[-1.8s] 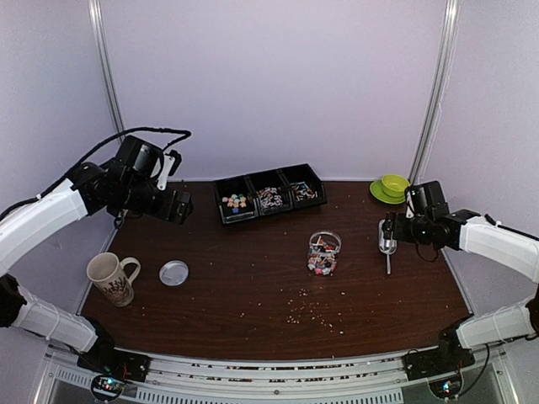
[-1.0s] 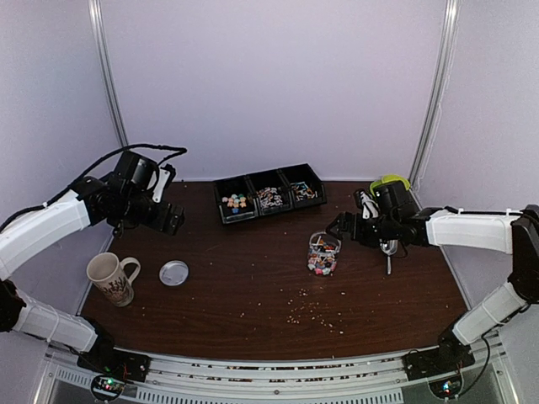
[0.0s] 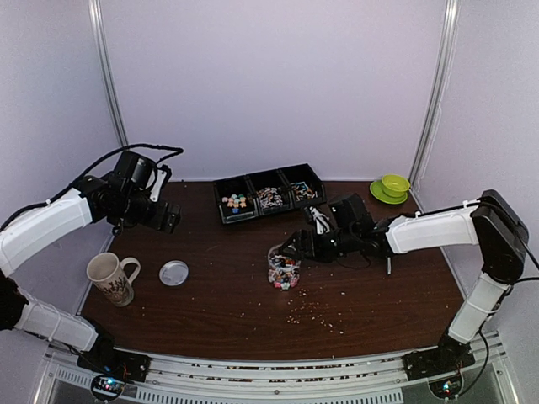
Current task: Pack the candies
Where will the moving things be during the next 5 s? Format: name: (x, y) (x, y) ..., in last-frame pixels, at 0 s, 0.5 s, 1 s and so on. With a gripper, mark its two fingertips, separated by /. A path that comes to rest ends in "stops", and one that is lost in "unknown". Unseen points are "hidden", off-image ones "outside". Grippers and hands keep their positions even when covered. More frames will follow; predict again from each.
round silver lid: (174, 273) (174, 273) (174, 273) (174, 273) (174, 273) (174, 274) (177, 273) (199, 273) (237, 288) (269, 314) (281, 327)
robot's left gripper: (148, 210)/(178, 220) (163, 231)/(193, 245) (171, 257)/(197, 273) (177, 272)/(192, 281) (184, 279)/(190, 282) (186, 279)/(189, 281) (189, 280)/(189, 280) (205, 269)/(205, 269) (249, 298)/(249, 298) (273, 323)/(273, 323) (284, 337)/(284, 337)
robot's right gripper: (280, 251)/(299, 254) (305, 237)/(329, 231) (337, 236)/(363, 227) (341, 241)/(367, 232) (342, 241)/(367, 232) (340, 243)/(366, 234) (338, 247)/(363, 238) (339, 267)/(355, 236) (324, 311)/(325, 257) (311, 335)/(303, 290) (299, 334)/(293, 315)

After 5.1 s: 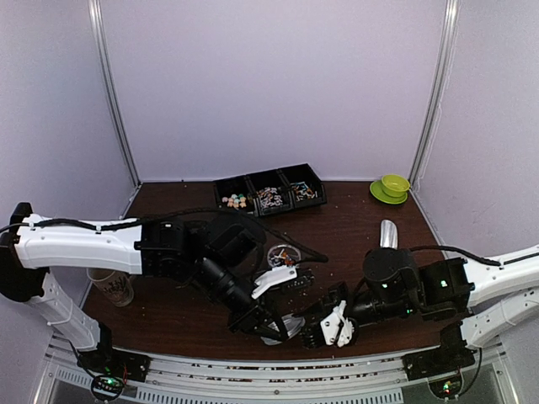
round silver lid: (283, 329) (284, 336) (285, 333) (302, 278) (338, 232) (351, 230) (343, 247) (334, 264) (329, 268) stops
robot's left gripper: (285, 339)/(285, 339) (285, 344)/(285, 344) (280, 322)/(284, 346) (219, 229)/(241, 254) (214, 227)/(244, 240) (238, 193)/(270, 181) (243, 181)/(276, 165) (240, 187)/(274, 174) (238, 187)/(271, 174) (230, 200)/(263, 193) (247, 230)/(275, 248)
robot's right gripper: (298, 333)/(293, 318) (299, 337)/(297, 331) (301, 334)/(299, 328) (311, 282)/(312, 276) (354, 227)/(357, 226) (355, 238)/(358, 239) (347, 251)/(349, 253) (340, 265)/(342, 267) (339, 266)/(347, 275) (345, 241)/(370, 254) (336, 250)/(367, 242)

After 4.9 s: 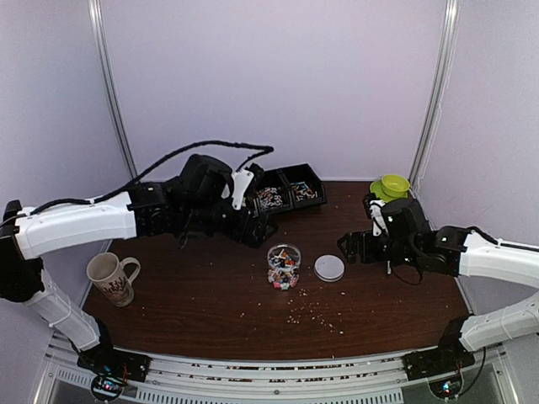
robot's left gripper: (246, 214)/(276, 228) (261, 255)/(277, 277) (269, 267)/(280, 293) (271, 269)/(282, 293) (283, 260)/(291, 284) stops
robot's right gripper: (339, 243)/(370, 238) (333, 258)/(363, 247) (336, 255)/(366, 245) (337, 255)/(366, 245) (333, 265)/(361, 253) (322, 265)/(349, 252) (318, 269)/(345, 256) (316, 272)/(343, 259) stops

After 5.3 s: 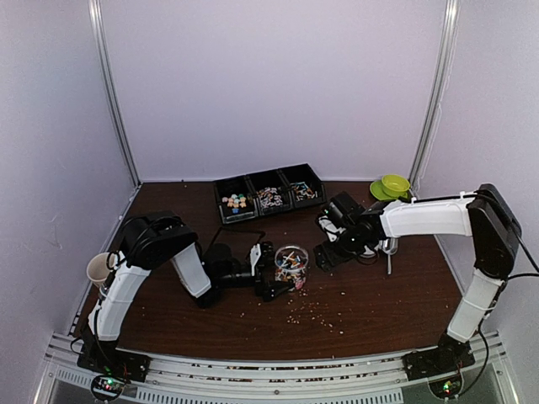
round silver lid: (365, 246) (365, 245) (365, 245) (365, 245) (365, 245) (365, 245) (365, 245) (365, 245) (355, 245) (348, 245) (345, 244)
robot's right gripper: (319, 263)/(342, 252) (336, 242)/(364, 233) (333, 235)/(362, 227) (343, 234)/(371, 232) (343, 232)/(372, 234) (347, 232)/(375, 236) (351, 232)/(380, 239) (353, 235)/(381, 243) (348, 241)/(376, 248) (329, 252)/(360, 249) (332, 250)/(362, 247)

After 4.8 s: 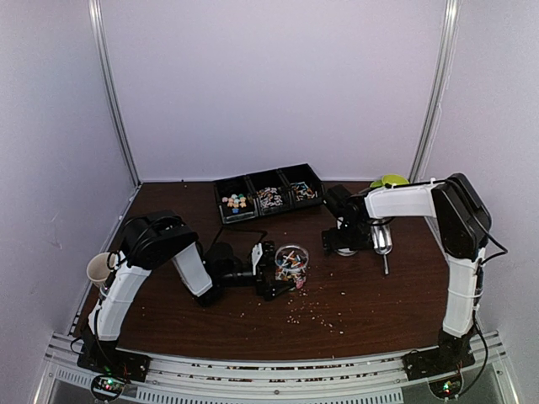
round silver lid: (345, 244) (344, 244) (343, 243) (344, 244) (340, 240) (326, 239) (302, 253) (299, 257) (297, 263) stops
robot's right gripper: (330, 251)/(360, 247) (333, 248)/(362, 246) (329, 241)/(358, 241) (331, 240)/(357, 240) (331, 234)/(358, 232) (308, 241)/(335, 230) (286, 255)/(312, 241) (283, 261)/(309, 246) (279, 266)/(305, 251) (278, 269)/(306, 253) (278, 271)/(306, 254)

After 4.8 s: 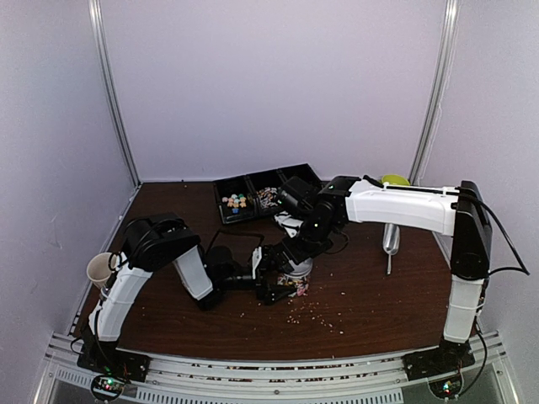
robot's right gripper: (278, 270)/(307, 254) (279, 271)/(306, 253) (287, 265)/(315, 248) (289, 250)/(307, 241) (295, 258)/(308, 251) (300, 255)/(311, 250) (301, 254)/(306, 252) (296, 251)/(300, 249) (302, 250)/(302, 250) (310, 258)/(310, 258) (321, 279)/(322, 279)

